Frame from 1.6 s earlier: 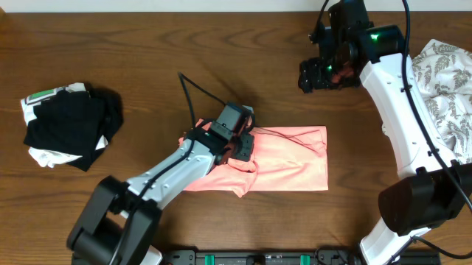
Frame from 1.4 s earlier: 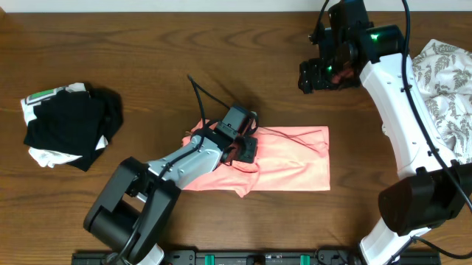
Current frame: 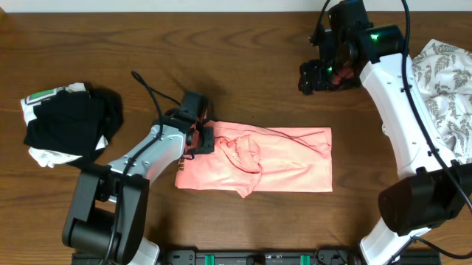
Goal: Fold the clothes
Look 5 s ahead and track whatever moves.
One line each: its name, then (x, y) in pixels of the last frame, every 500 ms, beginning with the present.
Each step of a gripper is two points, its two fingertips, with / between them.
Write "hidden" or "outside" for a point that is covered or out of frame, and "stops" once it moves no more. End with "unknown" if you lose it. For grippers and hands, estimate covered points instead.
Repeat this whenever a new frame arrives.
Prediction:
robot's left gripper: (200, 144)/(209, 144) (175, 119)/(194, 117) (150, 125)/(169, 120) (150, 126)/(169, 120) (150, 127)/(169, 121) (150, 127)/(169, 122) (150, 129)/(169, 123) stops
robot's right gripper: (300, 86)/(326, 84) (319, 98)/(347, 98) (321, 134)/(344, 138) (313, 158)/(335, 162) (308, 157)/(329, 164) (305, 158)/(323, 165) (314, 154)/(332, 162) (318, 152)/(337, 161) (303, 151)/(320, 157) (302, 161)/(306, 163) (308, 158)/(308, 158)

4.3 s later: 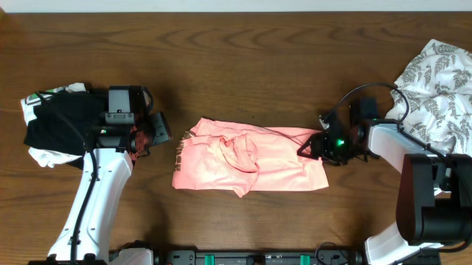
pink shirt: (249, 158) (253, 157) (276, 151) (300, 144) (299, 143) (294, 142) (279, 144) (271, 142) (279, 134) stops
robot's left gripper: (150, 130)/(169, 124) (150, 131)/(169, 125) (150, 132)/(169, 126) (150, 133)/(169, 127) (150, 133)/(169, 127) (150, 133)/(169, 127) (150, 133)/(169, 127) (153, 133)/(172, 127) (198, 136)/(210, 135) (245, 160)/(252, 160) (253, 157)/(259, 157)
robot's right gripper: (299, 155)/(310, 160) (304, 161)/(304, 161) (331, 149)/(331, 149) (373, 126)/(373, 126) (346, 120)/(346, 120) (306, 125)/(306, 125) (272, 123)/(272, 123) (282, 112)/(282, 112) (305, 99)/(305, 99) stops

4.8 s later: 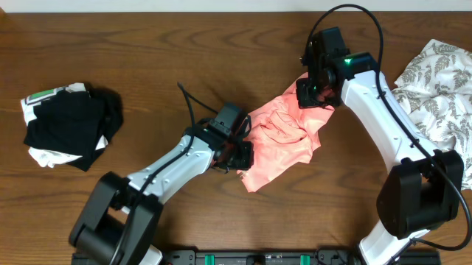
pink shirt: (279, 134) (277, 128) (276, 125) (276, 126) (271, 126) (264, 129) (258, 133) stops
robot's left gripper: (249, 162)/(256, 162) (250, 145)/(257, 145) (241, 139)/(249, 138) (237, 129)/(247, 129) (229, 142)/(239, 141) (229, 146)/(238, 146) stops
robot's right gripper: (306, 100)/(306, 100) (306, 104)/(306, 104) (306, 103)/(306, 103) (306, 104)/(306, 104) (302, 98)/(302, 98) (272, 105)/(272, 105) (250, 118)/(251, 117) (233, 129)/(240, 125) (232, 128)/(240, 125) (275, 115)/(279, 114) (276, 134)/(280, 133)

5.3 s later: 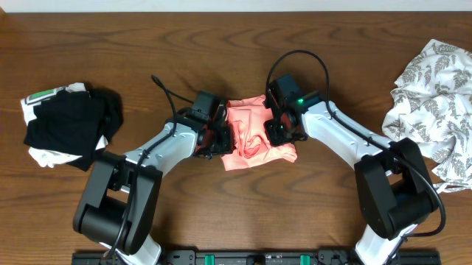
pink shirt: (257, 133) (253, 135) (252, 135) (251, 135) (244, 135) (237, 135) stops
robot's left gripper: (226, 147)/(236, 146) (203, 133)/(215, 132) (239, 114)/(245, 114) (251, 118)/(256, 119) (234, 137)/(240, 137) (209, 131)/(217, 130) (228, 129)/(235, 129) (234, 163)/(243, 163) (206, 166)/(214, 164) (203, 128)/(212, 127) (213, 117)/(221, 116)
robot's right gripper: (272, 139)/(276, 138) (270, 140)/(274, 139) (270, 140)/(274, 139) (270, 140)/(274, 139) (270, 141)/(274, 140) (270, 140)/(274, 139) (270, 140)/(274, 139) (272, 143)/(276, 142) (272, 144)/(276, 143) (271, 121)/(277, 120) (258, 119)/(263, 117)

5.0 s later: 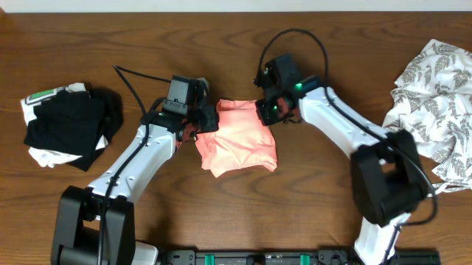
robot's left gripper: (212, 118)/(220, 117) (208, 126)/(216, 125) (179, 131)/(191, 130) (182, 125)/(194, 123) (211, 141)/(223, 141) (229, 162)/(241, 162) (229, 165)/(241, 164) (228, 166)/(241, 165) (228, 167)/(240, 165) (198, 155)/(211, 152) (185, 151)/(198, 147)
robot's right gripper: (259, 117)/(264, 115) (253, 130)/(258, 128) (253, 131)/(258, 129) (257, 129)/(261, 128) (253, 102)/(260, 99) (251, 121)/(257, 118) (251, 119)/(259, 117) (255, 115)/(262, 113) (242, 121)/(254, 112) (233, 127)/(245, 107) (231, 130)/(237, 117)

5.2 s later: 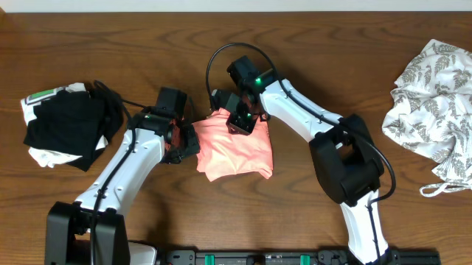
pink shirt: (233, 142) (232, 141) (232, 120) (240, 121) (243, 123) (238, 122) (257, 108) (257, 108) (258, 108) (260, 108) (262, 108)
robot's right gripper: (231, 132)/(235, 122) (233, 124)/(233, 124) (238, 102)/(238, 102) (253, 107)/(253, 107) (253, 114)/(253, 114) (248, 111)/(248, 111) (267, 98)/(273, 100) (273, 91)/(280, 92) (268, 95)/(269, 95) (271, 105)/(275, 104) (269, 105)/(277, 104)

